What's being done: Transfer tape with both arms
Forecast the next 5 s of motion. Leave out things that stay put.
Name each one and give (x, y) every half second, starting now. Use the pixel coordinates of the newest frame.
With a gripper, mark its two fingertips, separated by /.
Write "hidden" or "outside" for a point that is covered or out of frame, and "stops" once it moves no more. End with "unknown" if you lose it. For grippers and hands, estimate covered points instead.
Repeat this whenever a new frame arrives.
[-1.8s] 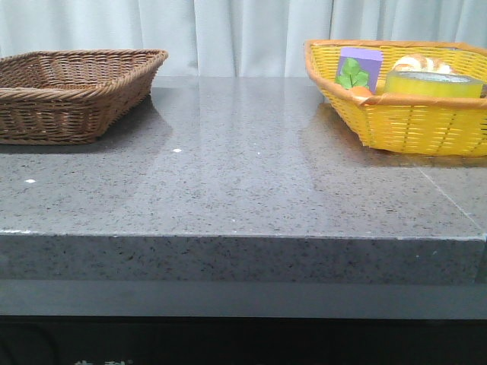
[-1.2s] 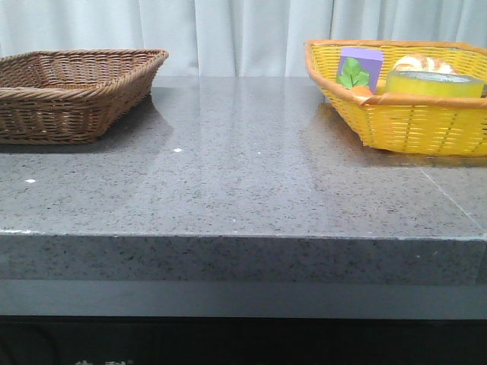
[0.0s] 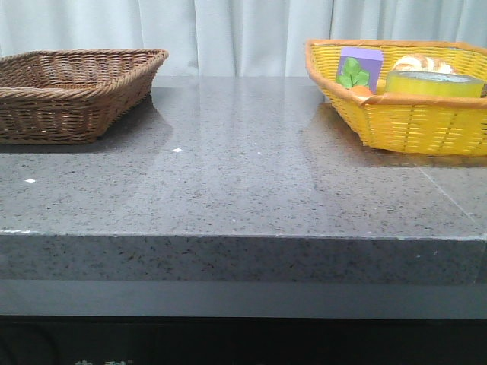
yellow tape roll: (434, 96) (434, 96) (434, 96) (434, 96) (434, 96) (434, 96) (429, 71) (371, 19) (280, 25) (256, 71) (231, 117)
robot's right gripper: outside outside outside outside (472, 51)/outside (453, 97)/(477, 102) (456, 77)/(473, 81) (408, 1)/(425, 4) (282, 10)/(299, 12) (250, 86)/(266, 84) (239, 100)/(268, 95)

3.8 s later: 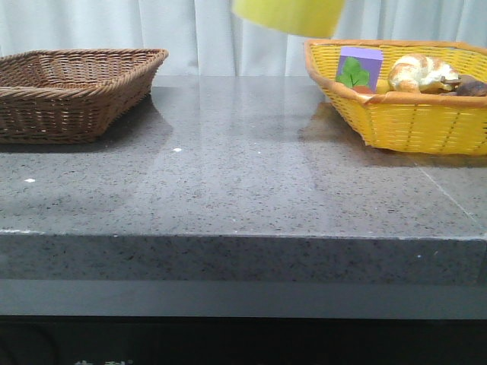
yellow tape roll: (289, 7) (265, 53) (241, 99) (227, 126) stops
robot's left gripper: outside outside outside outside outside outside outside outside (214, 40)/(254, 50) (223, 84)/(259, 94) (229, 116)/(264, 128)
robot's right gripper: (315, 1)/(332, 5) (253, 52)/(270, 51) (245, 106)/(266, 103) (239, 37)/(272, 36) outside outside outside stops

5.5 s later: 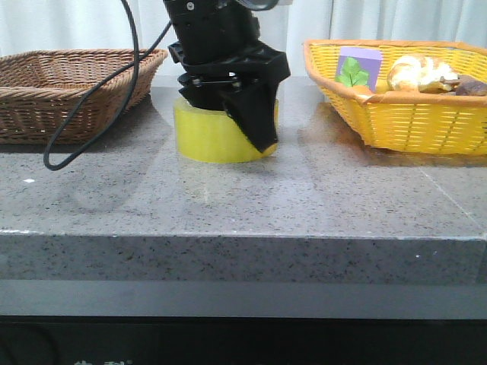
yellow tape roll: (225, 128) (215, 111) (214, 5) (158, 35) (101, 65) (58, 88) stops
robot's left gripper: (227, 128)/(253, 138) (235, 115)/(246, 118) (228, 5)/(240, 7) outside (69, 63)/(80, 65) (68, 79)/(91, 82) outside outside outside outside outside

